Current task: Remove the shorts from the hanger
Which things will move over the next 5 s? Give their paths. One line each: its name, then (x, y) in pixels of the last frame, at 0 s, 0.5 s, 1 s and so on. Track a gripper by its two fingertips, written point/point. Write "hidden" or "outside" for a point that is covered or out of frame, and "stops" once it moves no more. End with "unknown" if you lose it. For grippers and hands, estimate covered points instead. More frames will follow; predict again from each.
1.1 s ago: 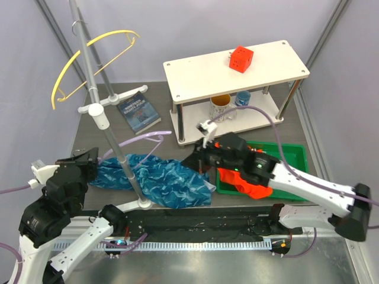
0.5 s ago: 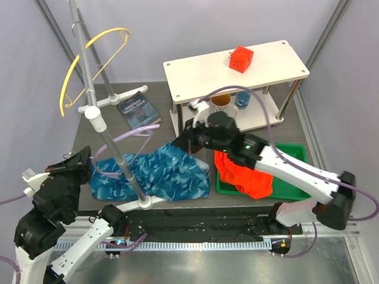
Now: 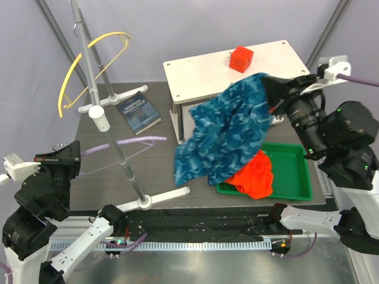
blue patterned shorts: (225, 130) (291, 126) (294, 127) (264, 130) (252, 139) (260, 153) (268, 162) (274, 164) stops
purple hanger: (115, 153) (117, 156) (118, 158) (120, 159) (120, 160) (119, 160) (119, 158) (120, 157) (120, 157) (123, 156) (126, 147)
yellow hanger: (92, 66) (92, 64) (93, 63) (94, 63) (93, 61) (93, 61) (95, 61) (97, 59) (98, 60) (101, 56) (102, 57)
robot's left gripper: (76, 142)/(76, 142) (82, 140)/(82, 140) (87, 139)/(87, 138) (89, 139)/(89, 138) (90, 141)/(90, 141) (88, 141)/(88, 140) (89, 138)/(90, 138) (91, 137)/(91, 136) (92, 138)/(92, 138) (93, 140)/(93, 140) (84, 152)/(89, 138)
robot's right gripper: (260, 76)/(260, 76) (361, 36)/(361, 36) outside (280, 79)/(280, 79) (269, 78)/(269, 78) (310, 116)/(310, 116) (281, 133)/(304, 144) (212, 125)/(227, 117) (164, 154)/(172, 140) (154, 154)/(155, 151) (152, 144)/(153, 142)

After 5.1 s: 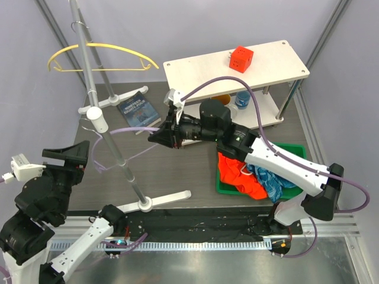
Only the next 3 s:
purple hanger: (127, 145) (109, 113) (111, 91) (121, 94) (108, 98) (113, 97) (120, 98)
robot's left gripper: (82, 156)/(86, 141) (82, 166)/(85, 152) (91, 163)/(98, 150) (100, 162)/(108, 150) (102, 165)/(109, 152) (105, 170)/(112, 156) (125, 175)/(132, 162)
robot's right gripper: (148, 138)/(149, 136) (135, 110)/(136, 108) (139, 91)/(140, 89) (158, 93)/(159, 92) (163, 100)/(171, 92) (182, 117)/(191, 112) (207, 148)/(217, 150)

